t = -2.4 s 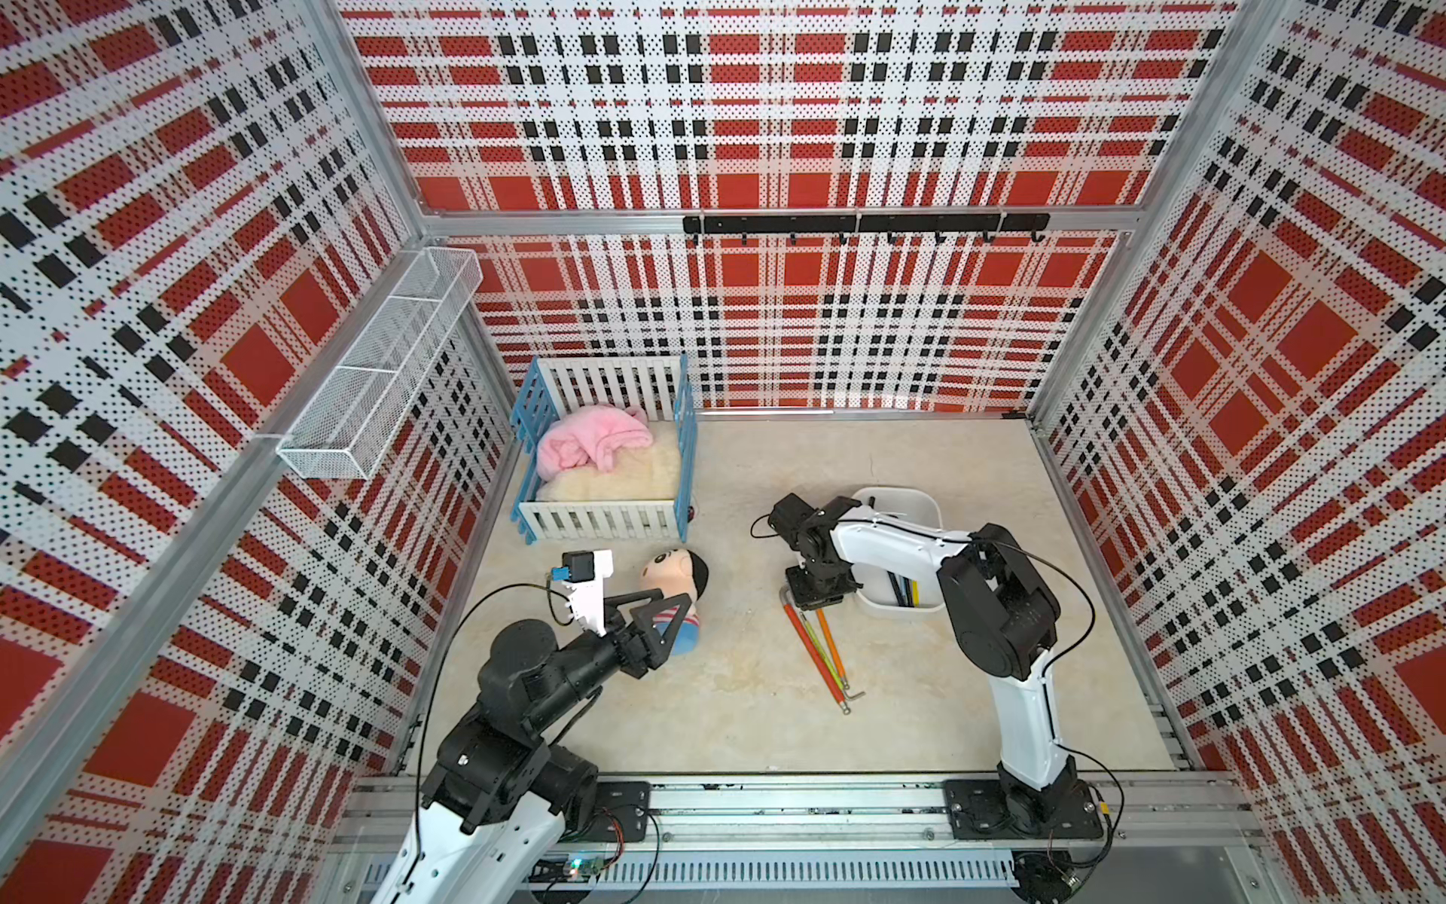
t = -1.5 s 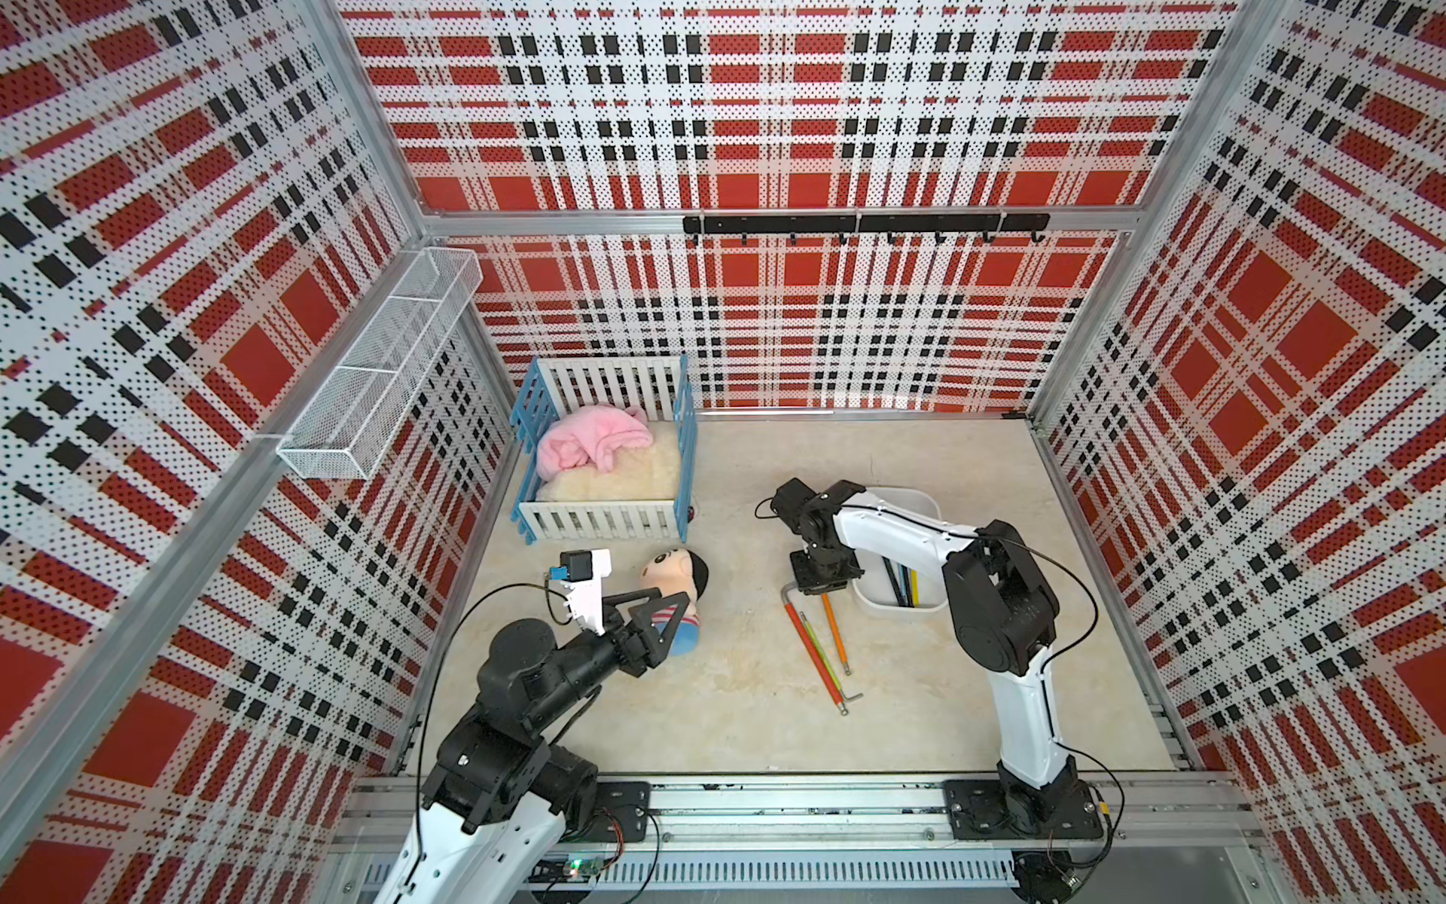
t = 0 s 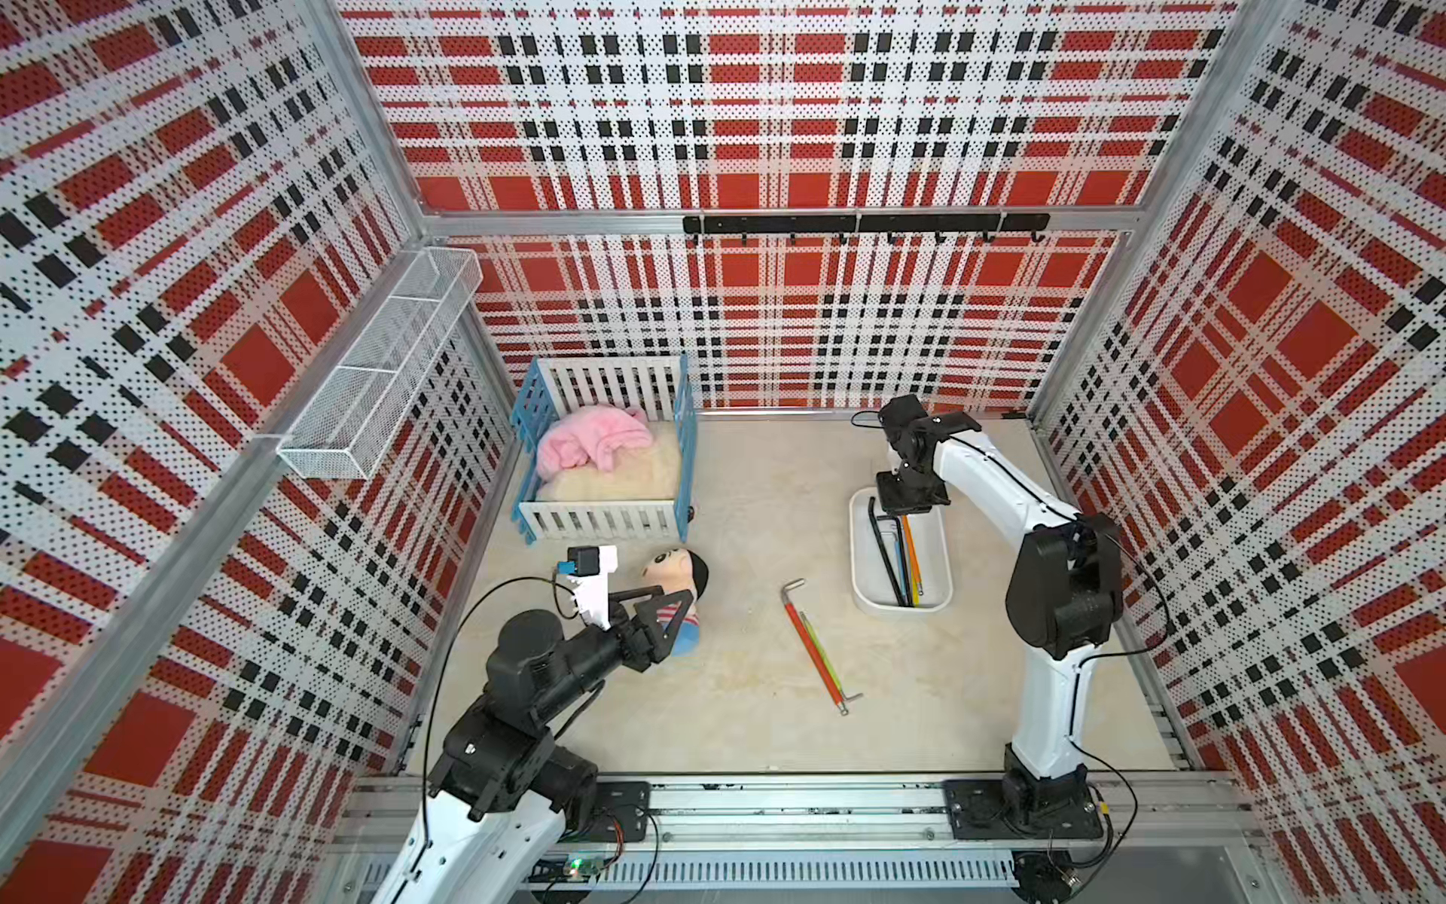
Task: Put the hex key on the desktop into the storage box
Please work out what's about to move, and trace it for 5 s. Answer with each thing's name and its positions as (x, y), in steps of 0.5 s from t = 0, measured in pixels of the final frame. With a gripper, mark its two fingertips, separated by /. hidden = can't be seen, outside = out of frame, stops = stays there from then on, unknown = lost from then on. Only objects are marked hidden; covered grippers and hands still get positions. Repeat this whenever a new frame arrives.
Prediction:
robot's right gripper: (899, 511)/(905, 510) (893, 522)/(899, 521) (888, 532)/(894, 532) (879, 532)/(897, 531) (822, 563)/(838, 558) (819, 636)/(833, 630) (824, 650)/(839, 645) (823, 656)/(837, 651) stops

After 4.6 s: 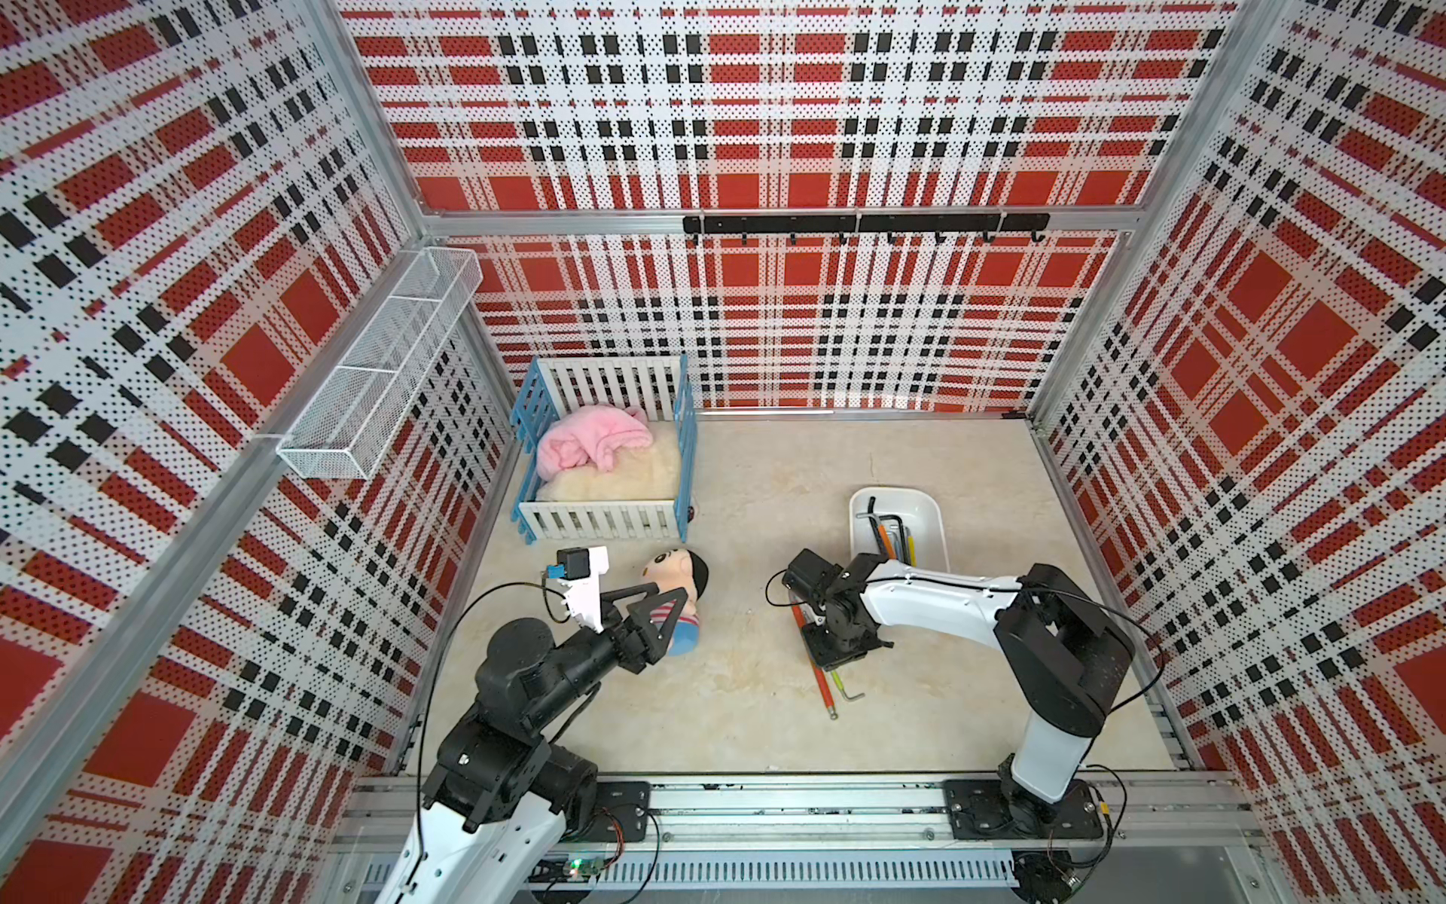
yellow-green hex key: (829, 658) (834, 658) (836, 658) (838, 658) (818, 615) (861, 538) (908, 542) stops
robot's right gripper: (824, 664)/(836, 659) (827, 666)/(836, 662) (830, 664)/(835, 662) (834, 663)/(838, 661) (813, 618)/(817, 617) (853, 541)/(858, 540) (897, 544)/(901, 544) (900, 553)/(904, 553) (897, 555)/(907, 555) (867, 546)/(886, 543) (808, 587)/(832, 579)

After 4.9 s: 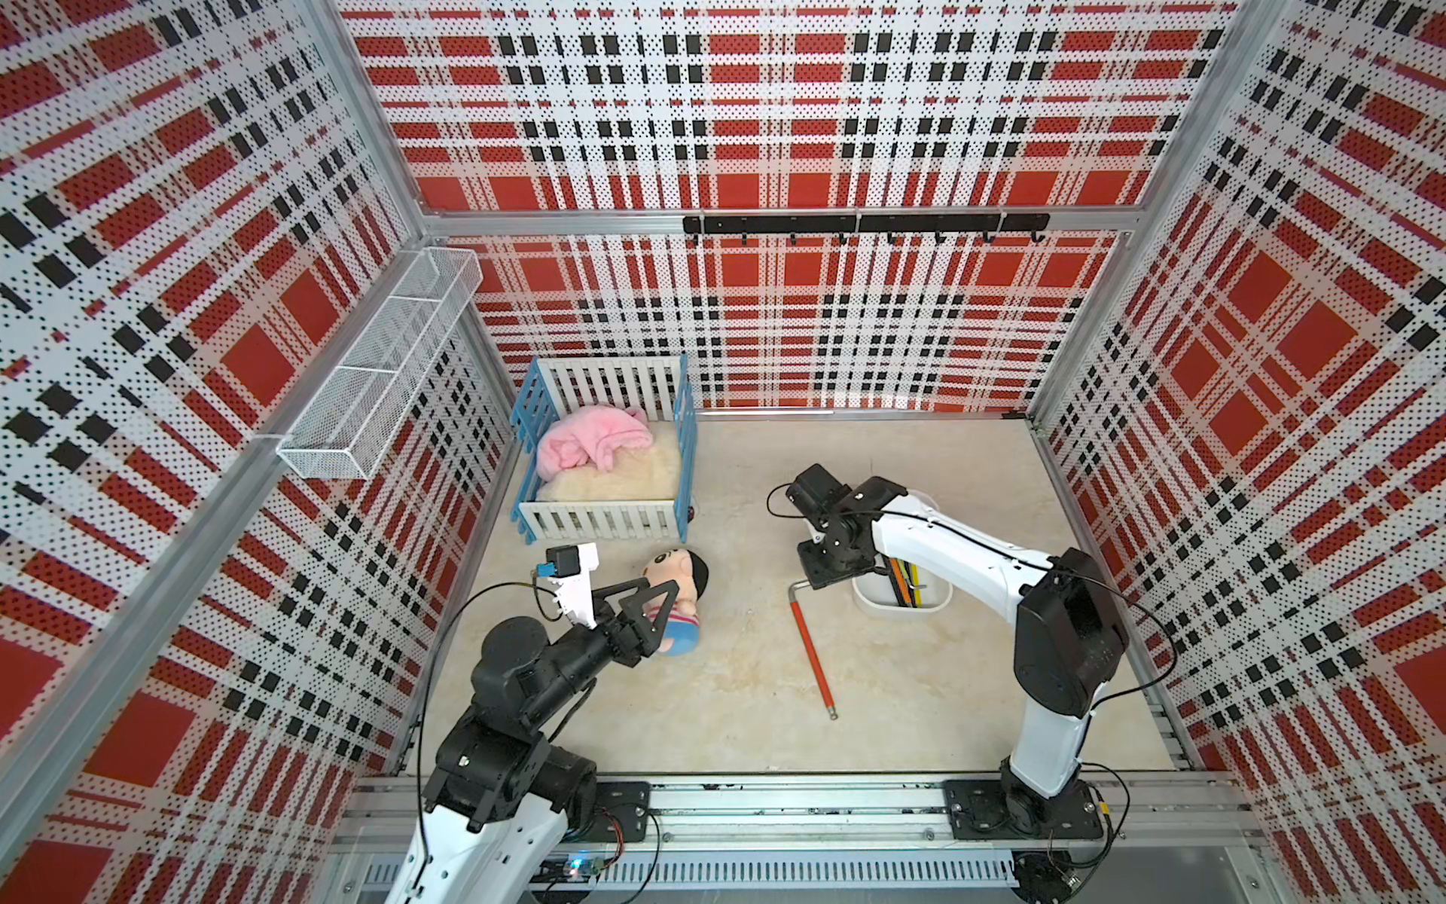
red hex key: (811, 651) (811, 651) (811, 651) (812, 650) (813, 646) (810, 632) (834, 591) (889, 547) (909, 531) (905, 543) (895, 554)
robot's right gripper: (813, 577)/(836, 570) (794, 627)/(819, 617) (796, 641)/(817, 632) (798, 634)/(809, 629) (799, 632)/(807, 629) (793, 617)/(800, 614) (808, 572)/(815, 570) (879, 524)/(887, 523) (896, 503)/(903, 501) (885, 521)/(892, 519) (880, 537)/(886, 534)

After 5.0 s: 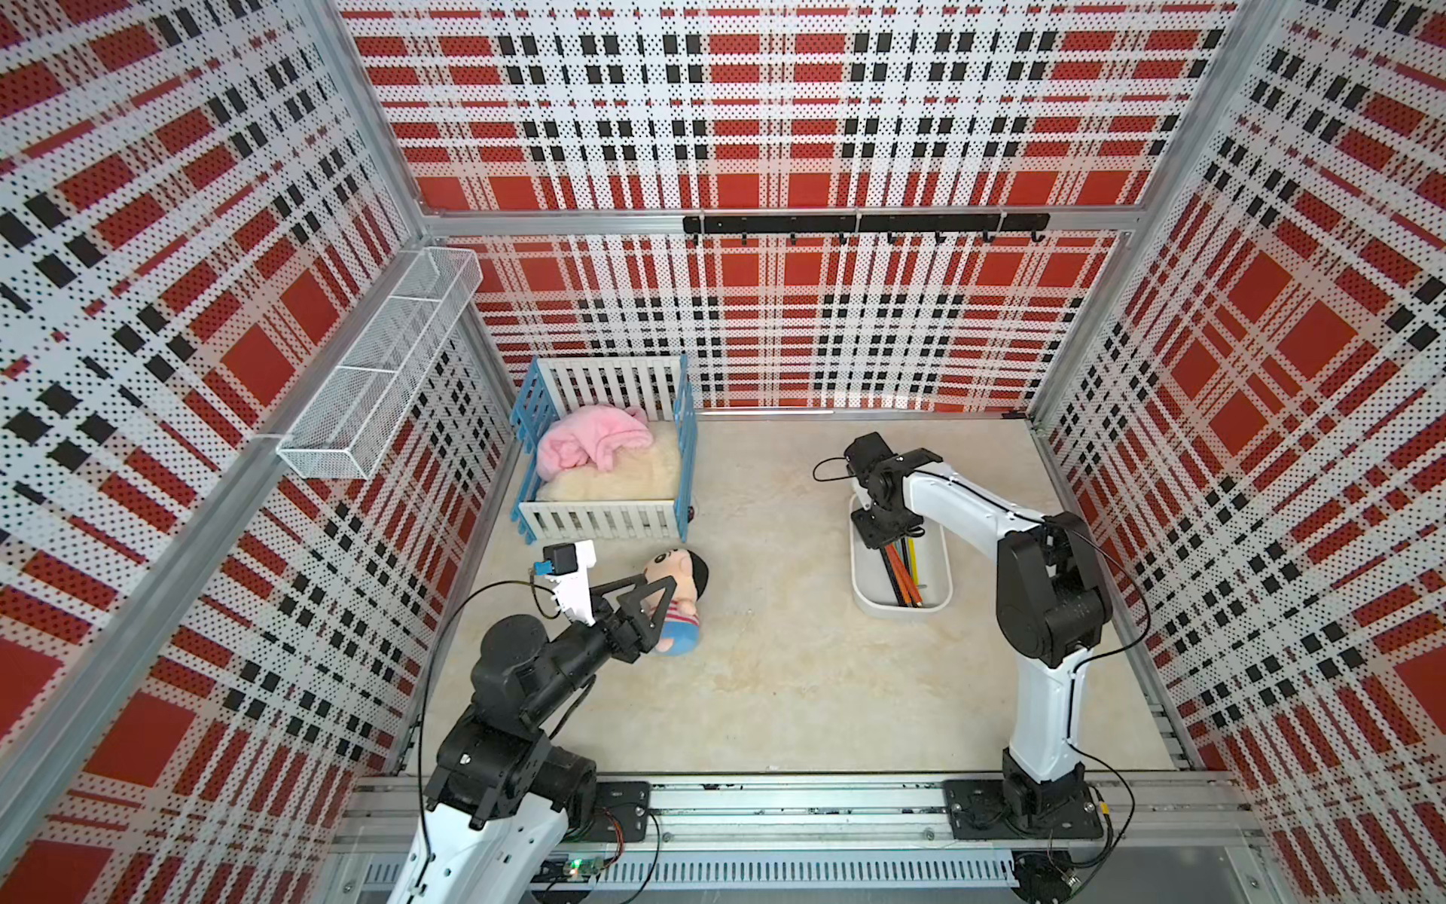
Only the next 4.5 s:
robot's left gripper: (645, 578)/(673, 581) (644, 577)/(673, 580) (644, 577)/(673, 580) (637, 565)/(670, 564) (571, 537)/(625, 511) (510, 569)/(569, 536) (530, 549)/(587, 527) (545, 552)/(603, 534) (532, 545)/(590, 524) (533, 543)/(590, 522)
robot's right gripper: (880, 537)/(886, 534) (878, 544)/(885, 541) (865, 542)/(887, 535) (900, 474)/(959, 481) (966, 478)/(1029, 498) (961, 523)/(1021, 532) (939, 518)/(996, 516) (932, 522)/(988, 519) (947, 524)/(1003, 526) (947, 524)/(1003, 526)

